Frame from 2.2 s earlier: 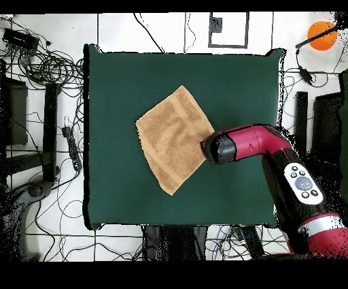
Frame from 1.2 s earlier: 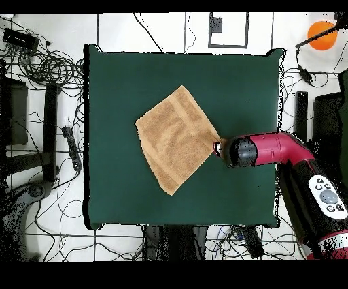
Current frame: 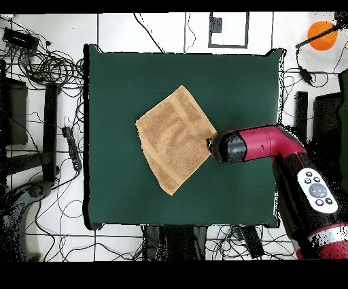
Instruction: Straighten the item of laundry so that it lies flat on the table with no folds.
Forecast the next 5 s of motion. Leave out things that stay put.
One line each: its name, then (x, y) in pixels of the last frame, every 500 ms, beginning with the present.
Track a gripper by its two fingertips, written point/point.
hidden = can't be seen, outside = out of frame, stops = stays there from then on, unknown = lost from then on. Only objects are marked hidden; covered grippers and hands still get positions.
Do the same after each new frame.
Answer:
tan towel: (176, 139) (176, 139) (176, 139) (176, 139) (176, 139) (176, 138) (176, 138) (176, 138) (177, 138) (180, 137) (182, 137)
gripper: (215, 141)/(225, 138) (210, 136)/(220, 133) (212, 136)/(222, 132) (214, 137)/(224, 134) (214, 136)/(224, 132) (215, 135)/(222, 132) (220, 134)/(220, 134) (220, 134)/(220, 134) (221, 133)/(221, 133) (224, 132)/(224, 132) (226, 131)/(226, 131)

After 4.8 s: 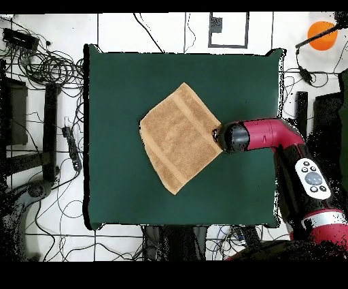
tan towel: (182, 137) (183, 137) (183, 137) (185, 136) (187, 135) (189, 134) (191, 133) (192, 133) (195, 131) (198, 130) (200, 129)
gripper: (225, 132)/(225, 132) (226, 131)/(226, 131) (226, 131)/(226, 131) (228, 131)/(228, 131) (230, 130)/(230, 130) (233, 127)/(233, 127) (235, 125)/(235, 125) (236, 124)/(236, 124) (238, 122)/(238, 122) (242, 122)/(242, 122) (246, 120)/(246, 120)

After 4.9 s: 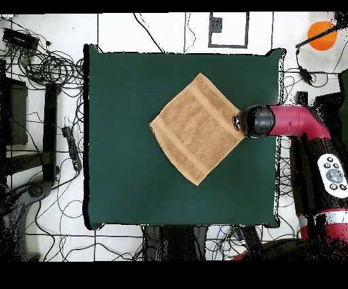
tan towel: (200, 129) (202, 128) (204, 127) (205, 126) (206, 126) (206, 126) (206, 125) (208, 124) (211, 122) stops
gripper: (246, 120)/(246, 120) (248, 118)/(248, 118) (250, 116)/(250, 116) (252, 114)/(252, 114) (252, 114)/(252, 114) (252, 114)/(252, 114) (252, 113)/(252, 113) (254, 111)/(254, 111) (258, 109)/(258, 109) stops

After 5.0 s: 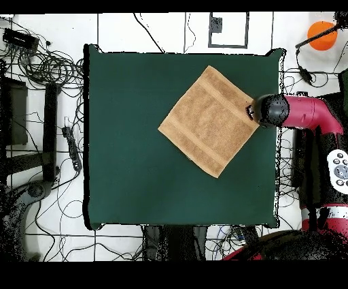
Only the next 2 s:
gripper: (260, 107)/(260, 107) (255, 109)/(265, 105) (255, 109)/(265, 105) (247, 108)/(257, 103) (229, 104)/(239, 98)

